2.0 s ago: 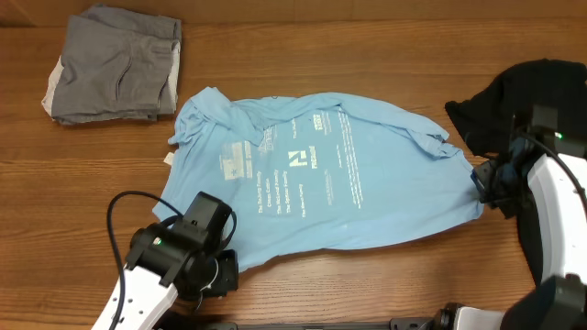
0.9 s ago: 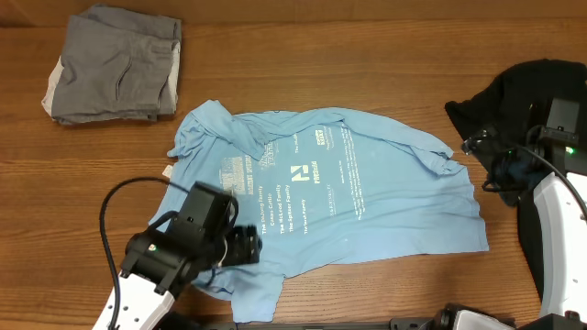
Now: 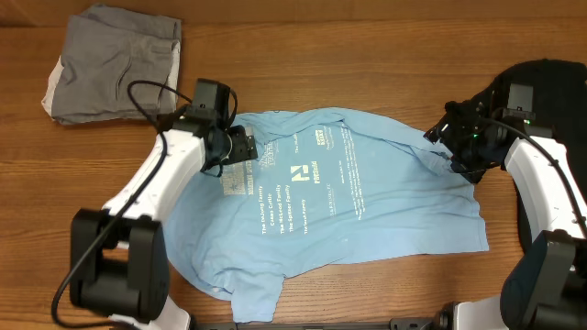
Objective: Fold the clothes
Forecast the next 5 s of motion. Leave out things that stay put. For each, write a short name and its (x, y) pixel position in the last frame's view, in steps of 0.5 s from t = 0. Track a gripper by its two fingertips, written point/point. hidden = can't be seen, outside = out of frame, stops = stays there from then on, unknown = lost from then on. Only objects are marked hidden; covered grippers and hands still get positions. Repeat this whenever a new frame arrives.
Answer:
robot's left gripper: (220, 157)/(252, 148) (228, 153)/(254, 141) (228, 145)/(253, 133) (235, 141)/(246, 135) (236, 142)/(244, 138) (236, 144)/(243, 141) (236, 144)/(243, 141) (236, 144)/(243, 141) (236, 144)/(243, 141) (239, 143)/(239, 143) (234, 137)/(234, 137)
robot's right gripper: (425, 137)/(452, 163) (424, 137)/(452, 165) (425, 137)/(453, 164) (429, 133)/(457, 160) (430, 135)/(455, 158) (435, 138)/(457, 158) (437, 138)/(459, 157) (438, 142)/(456, 159) (439, 145)/(452, 158) (447, 152)/(448, 153) (463, 142)/(463, 142)

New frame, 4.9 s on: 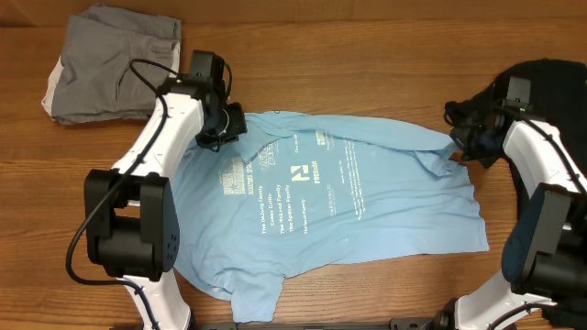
light blue t-shirt: (308, 200) (314, 198) (318, 196) (318, 198) (316, 204) (315, 210) (313, 213) stops
robot's left gripper: (235, 137)/(235, 137) (218, 137)/(218, 137) (211, 137)/(211, 137) (204, 140)/(205, 140) (202, 167)/(202, 167) (197, 185)/(197, 185) (195, 205)/(197, 205) (183, 212)/(198, 211) (199, 181)/(229, 177) (218, 174)/(242, 175) (223, 180)/(244, 182)
robot's right gripper: (461, 144)/(461, 144) (476, 118)/(476, 118) (486, 69)/(486, 69) (480, 78)/(480, 78) (481, 96)/(481, 96) (501, 120)/(501, 120) (500, 125)/(501, 125) (492, 117)/(514, 149) (488, 118)/(516, 158) (478, 122)/(508, 161) (460, 119)/(492, 155)

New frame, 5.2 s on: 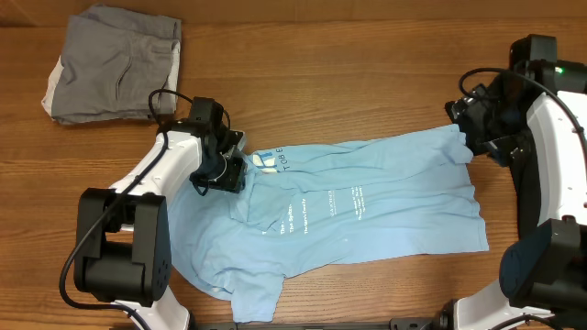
robot's left gripper: (224, 184)/(243, 187) (230, 191)/(230, 191) (201, 207)/(205, 207) (190, 207)/(208, 205) (199, 181)/(226, 177) (197, 176)/(221, 172) (200, 178)/(222, 174) (192, 185)/(204, 184) (178, 182)/(178, 182) (150, 192)/(151, 192) (179, 184)/(179, 184)
robot's right gripper: (457, 119)/(490, 154) (458, 119)/(491, 154) (458, 120)/(492, 155) (458, 120)/(492, 155) (458, 119)/(492, 155) (458, 119)/(492, 155) (458, 119)/(492, 155) (458, 119)/(492, 155) (458, 119)/(492, 155) (458, 120)/(492, 155) (450, 149)/(455, 154)

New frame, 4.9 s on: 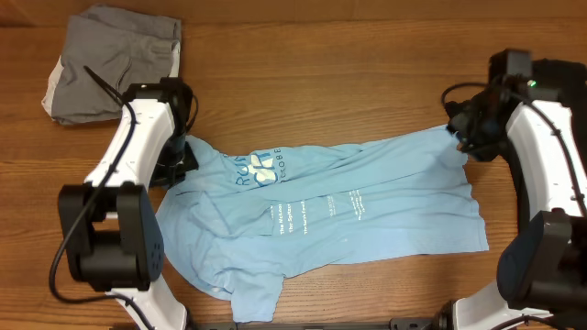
light blue t-shirt: (309, 214) (311, 214) (311, 214) (311, 214) (310, 214) (310, 214) (292, 215) (291, 214) (295, 214) stops
robot's left gripper: (169, 188)/(169, 188) (216, 194)/(216, 194) (216, 200)/(218, 200) (211, 200)/(214, 199) (208, 196)/(209, 195) (207, 194)/(210, 193) (179, 195)/(181, 193) (167, 182)/(168, 181) (206, 172)/(218, 168) stops
robot's right gripper: (452, 138)/(465, 150) (442, 153)/(445, 156) (436, 148)/(439, 150) (431, 163)/(434, 165) (434, 162)/(437, 164) (440, 170)/(441, 171) (441, 176)/(441, 176) (445, 157)/(445, 157) (425, 128)/(449, 148) (430, 138)/(449, 152) (430, 142)/(441, 149)

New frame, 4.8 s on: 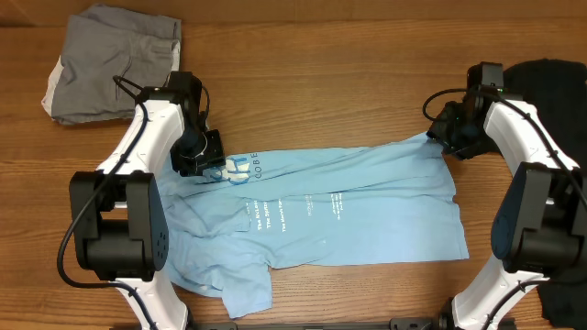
robot's left gripper: (203, 174)/(222, 168) (202, 174)/(222, 167) (202, 164)/(220, 159) (201, 159)/(220, 154) (201, 163)/(220, 157) (202, 173)/(221, 168) stops
robot's right gripper: (430, 137)/(445, 148) (434, 143)/(434, 143) (439, 124)/(439, 124) (436, 126)/(461, 146) (443, 130)/(467, 152) (460, 137)/(477, 160) (453, 142)/(463, 155) (443, 145)/(451, 154) (449, 151)/(449, 151) (455, 154)/(455, 154) (467, 162)/(468, 163)

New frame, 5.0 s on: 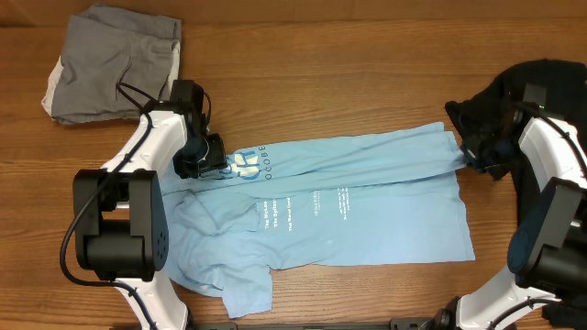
light blue t-shirt: (300, 210) (300, 210) (301, 210) (302, 210) (301, 210) (297, 209) (289, 204) (281, 198) stops
robot's left gripper: (201, 174)/(222, 167) (201, 174)/(223, 167) (215, 163)/(215, 163) (230, 186)/(230, 186) (218, 189)/(219, 188) (214, 184)/(216, 183) (194, 173)/(197, 171) (190, 155)/(194, 153) (155, 142)/(198, 122) (154, 197)/(203, 175) (158, 247)/(208, 226)
robot's right gripper: (467, 162)/(468, 163) (470, 164)/(474, 169) (451, 154)/(453, 156) (424, 148)/(425, 148) (425, 156)/(426, 157) (425, 159)/(426, 160) (432, 155)/(433, 156) (441, 141)/(443, 143) (457, 114)/(490, 150) (451, 164)/(487, 203) (451, 194)/(488, 234)

